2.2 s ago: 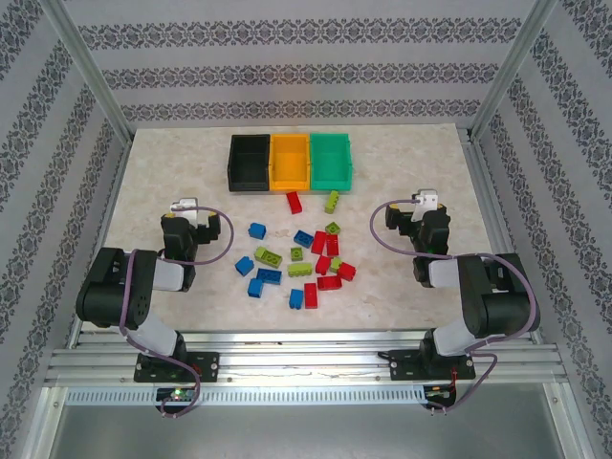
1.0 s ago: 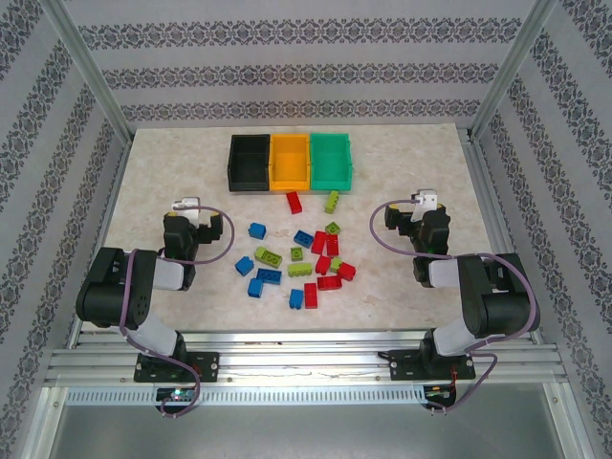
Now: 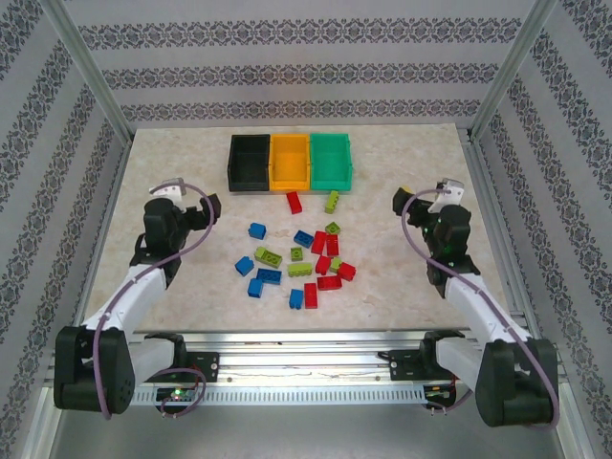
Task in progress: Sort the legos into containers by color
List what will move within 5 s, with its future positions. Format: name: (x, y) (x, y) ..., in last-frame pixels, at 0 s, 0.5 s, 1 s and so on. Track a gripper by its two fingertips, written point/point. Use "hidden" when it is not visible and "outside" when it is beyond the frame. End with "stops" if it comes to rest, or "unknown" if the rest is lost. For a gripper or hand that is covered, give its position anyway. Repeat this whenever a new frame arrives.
small blue brick: (256, 230) hidden hidden hidden (292, 167) (295, 157) (295, 154) (295, 154) hidden hidden hidden
robot's left gripper: (179, 201)/(211, 196) (230, 225)/(259, 220) (242, 233)/(267, 235) (252, 231)/(264, 234) (274, 154)/(292, 157) (272, 202)/(297, 210) (281, 232)/(306, 241) (287, 229)/(309, 241) (289, 232)/(306, 242) (292, 228)/(305, 235) (284, 142)/(309, 149)
robot's right gripper: (403, 188)/(434, 196) (359, 217)/(385, 221) (354, 219)/(380, 224) stops

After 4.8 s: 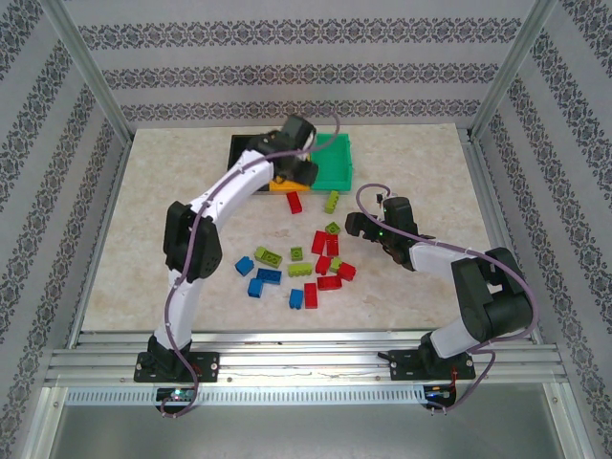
robot's left gripper: (292, 173)/(308, 178) (274, 177)/(298, 186) (244, 225)/(270, 232) (227, 264)/(251, 268) (230, 266)/(252, 271) (234, 264)/(252, 269) (239, 263)/(249, 266) (244, 243)/(254, 245) (274, 192)/(283, 194) (286, 160)/(302, 162) (267, 188)/(291, 192)

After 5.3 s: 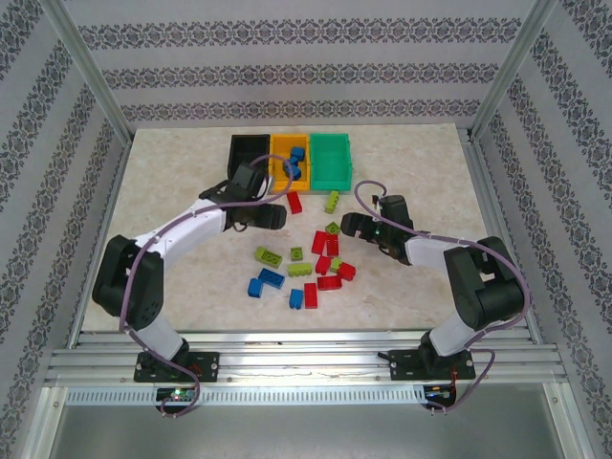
small blue brick: (255, 288) (255, 288) (255, 288) hidden hidden hidden hidden hidden (295, 147) stops
robot's left gripper: (256, 214)/(279, 218) (249, 260)/(270, 263) (245, 286)/(265, 290) (249, 291)/(259, 293) (260, 251)/(270, 253) (278, 195)/(288, 196) (273, 150)/(294, 154) (250, 192)/(271, 196) (226, 226)/(247, 226) (225, 227)/(244, 226) (214, 228)/(234, 226)
robot's right gripper: (346, 222)/(371, 228) (345, 221)/(370, 228) (345, 221)/(370, 228) (345, 221)/(369, 228) (344, 222)/(369, 228) (342, 222)/(367, 229) (341, 223)/(366, 230) (342, 221)/(368, 227) (332, 227)/(361, 227) (281, 266)/(302, 254) (260, 288)/(278, 274)

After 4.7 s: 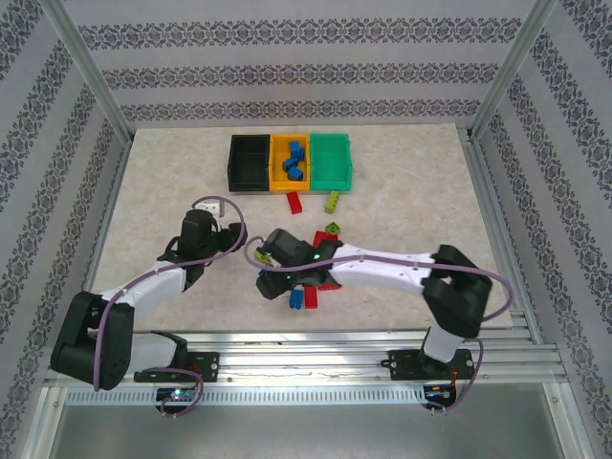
long blue brick: (272, 277) hidden hidden hidden hidden hidden hidden (280, 156) stops
robot's right gripper: (265, 285)/(284, 272) (265, 288)/(283, 274) (264, 284)/(278, 273) (269, 282)/(278, 275) (266, 260)/(273, 256) (285, 176)/(294, 175) (280, 171)/(297, 167) (285, 249)/(301, 240) (285, 291)/(303, 284) (288, 307)/(306, 301) (277, 303)/(295, 296)

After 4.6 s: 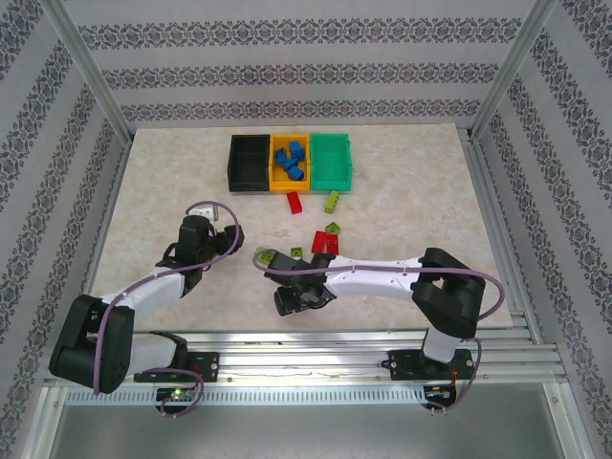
long lime green brick: (332, 202) (332, 202) (332, 202) (332, 202) (332, 202) (332, 202) hidden (332, 202) (331, 203) hidden (322, 162)
robot's right gripper: (285, 306)/(303, 301) (276, 301)/(294, 295) (280, 291)/(289, 288) (279, 197)/(288, 198) (283, 156)/(298, 160) (294, 192)/(310, 194) (318, 209)/(335, 210) (326, 200)/(343, 201) (327, 202)/(334, 202) (325, 179)/(331, 179) (319, 156)/(334, 156)

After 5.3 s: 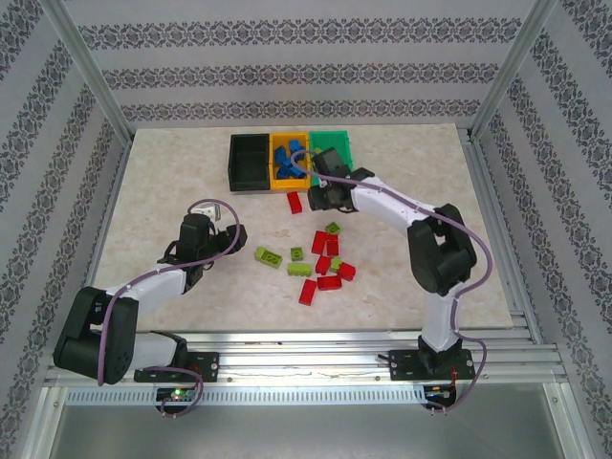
small lime green brick: (332, 229) hidden hidden hidden hidden hidden hidden (336, 159) stops
small red brick: (346, 272) (346, 272) (346, 272) (346, 272) (346, 272) (346, 272) (346, 272) (346, 272) (350, 271) (355, 270) (360, 271)
robot's right gripper: (317, 199)/(332, 196) (327, 227)/(342, 224) (325, 229)/(338, 225) (332, 234)/(345, 231) (324, 201)/(333, 199) (326, 163)/(341, 163) (330, 226)/(345, 224) (330, 268)/(344, 264) (329, 265)/(343, 260) (341, 270)/(358, 264) (328, 263)/(345, 257)

